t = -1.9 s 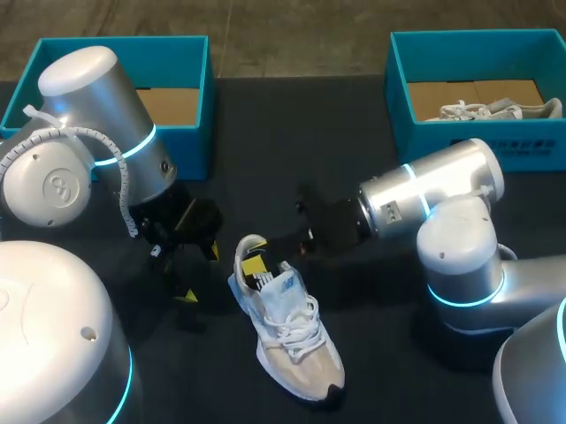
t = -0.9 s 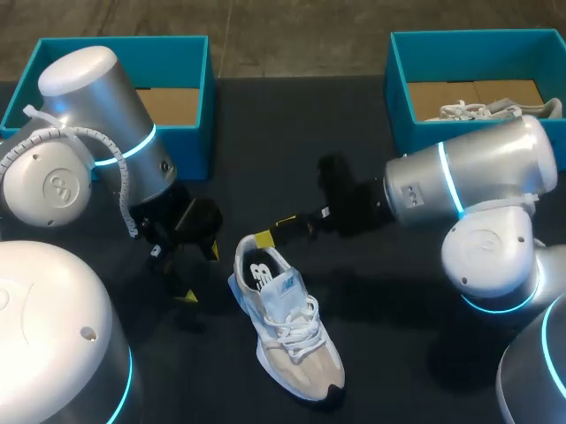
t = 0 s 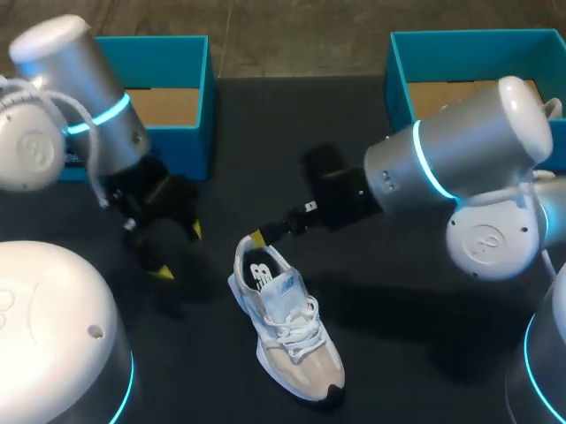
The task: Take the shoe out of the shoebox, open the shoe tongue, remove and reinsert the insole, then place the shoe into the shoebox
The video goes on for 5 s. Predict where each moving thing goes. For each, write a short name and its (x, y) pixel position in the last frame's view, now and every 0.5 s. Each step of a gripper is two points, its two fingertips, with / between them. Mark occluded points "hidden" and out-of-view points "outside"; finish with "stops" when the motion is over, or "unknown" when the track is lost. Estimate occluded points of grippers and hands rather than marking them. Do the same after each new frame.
robot's left gripper: (194, 241)/(170, 276) (159, 212)/(123, 245) (147, 202)/(108, 235) (135, 194)/(95, 225) (134, 184)/(95, 211) stops
robot's right gripper: (254, 242)/(285, 228) (241, 245)/(265, 234) (251, 250)/(252, 250) (252, 255)/(252, 255) (254, 263)/(254, 263) (252, 265)/(252, 265) (257, 267)/(257, 267) (250, 273)/(250, 273) (249, 262)/(249, 262) (253, 275)/(253, 275) (254, 271)/(254, 271)

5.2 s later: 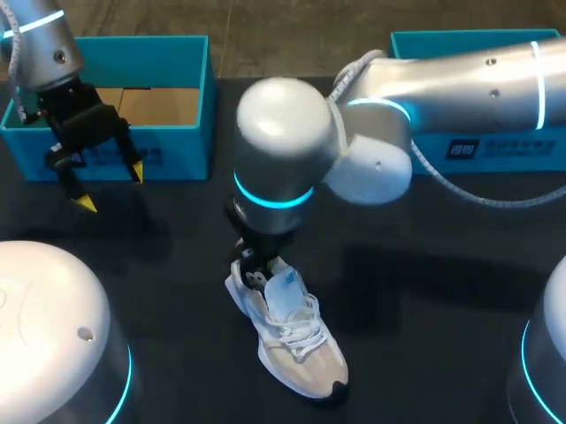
robot's right gripper: (258, 267)/(262, 265) (262, 285)/(278, 276) (250, 301)/(292, 278) (257, 307)/(302, 286) (259, 306)/(306, 285) (271, 309)/(315, 288) (282, 295)/(299, 286) (267, 293)/(285, 284) (259, 289)/(279, 278) (258, 291)/(277, 282) (243, 275)/(265, 258)

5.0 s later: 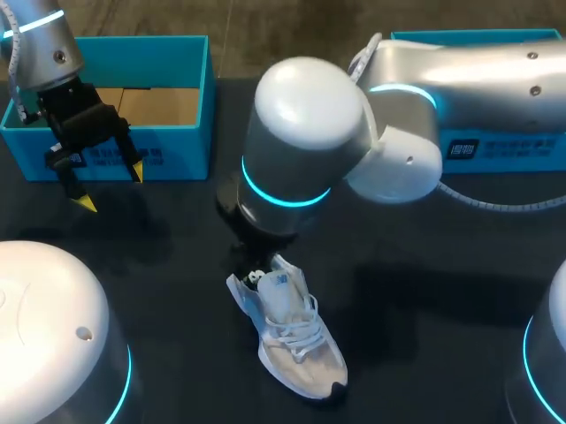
white and beige sneaker: (289, 322) (289, 322) (289, 322) (289, 322) (289, 322) (289, 322) (289, 322) (290, 322) (297, 322) (321, 292) (346, 258)
robot's right gripper: (243, 275)/(265, 258) (243, 274)/(262, 231) (264, 272)/(258, 228) (258, 264)/(235, 222) (252, 261)/(226, 225) (259, 268)/(235, 232) (261, 270)/(238, 236) (255, 268)/(241, 247) (254, 264)/(249, 257) (283, 230)/(279, 223) (310, 183)/(306, 175)

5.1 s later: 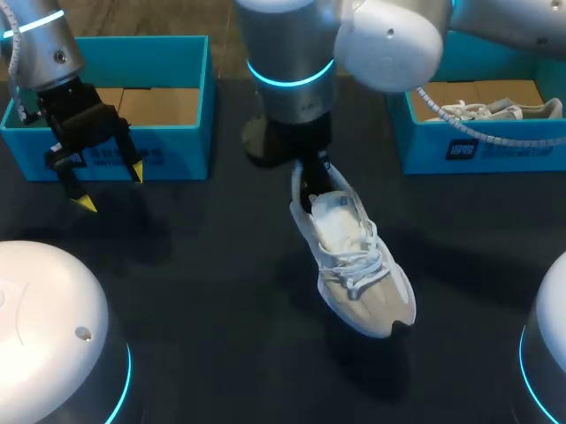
white and beige sneaker: (351, 252) (352, 240) (370, 200) (404, 149) (424, 118) (435, 106) (465, 79) (472, 71) (480, 64) (503, 53) (503, 51)
robot's right gripper: (313, 181)/(309, 173) (316, 180)/(312, 172) (334, 130)/(330, 123) (376, 82)/(372, 75) (390, 61)/(387, 55) (410, 54)/(408, 47) (442, 29)/(440, 22) (458, 21)/(457, 15) (463, 18)/(462, 12) (489, 2)/outside (496, 6)/(495, 0)

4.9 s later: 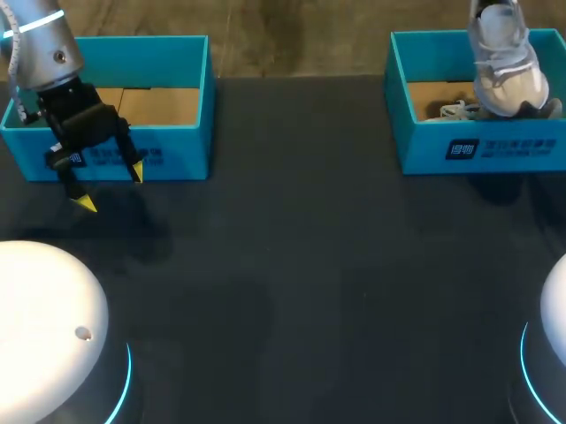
white and beige sneaker: (508, 51) (486, 52) (476, 34) (473, 30) (467, 26) (458, 22) (469, 24) (484, 28) (483, 33) (478, 42) (480, 42)
robot's right gripper: (492, 5)/outside (503, 9)/(505, 3) (509, 8)/(513, 3) (517, 12)/(522, 7) (521, 23)/(528, 21) (519, 24)/(527, 22) (538, 24)/(546, 22) (548, 36)/(556, 35) (545, 42)/(553, 41) (537, 46)/(545, 45) (535, 53)/(542, 52)

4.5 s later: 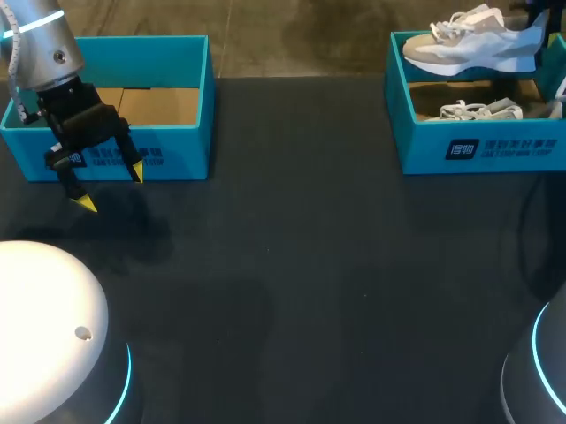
white and beige sneaker: (478, 42) (480, 42) (481, 43) (480, 50) (479, 51) (476, 63) (474, 71) (474, 76) (472, 82) stops
robot's right gripper: (537, 46)/(545, 45) (535, 53)/(542, 52) (543, 49)/(551, 48) (540, 56)/(548, 55) (540, 54)/(547, 52) (536, 63)/(543, 62) (533, 71)/(541, 70) (532, 78)/(540, 77) (528, 87)/(535, 86) stops

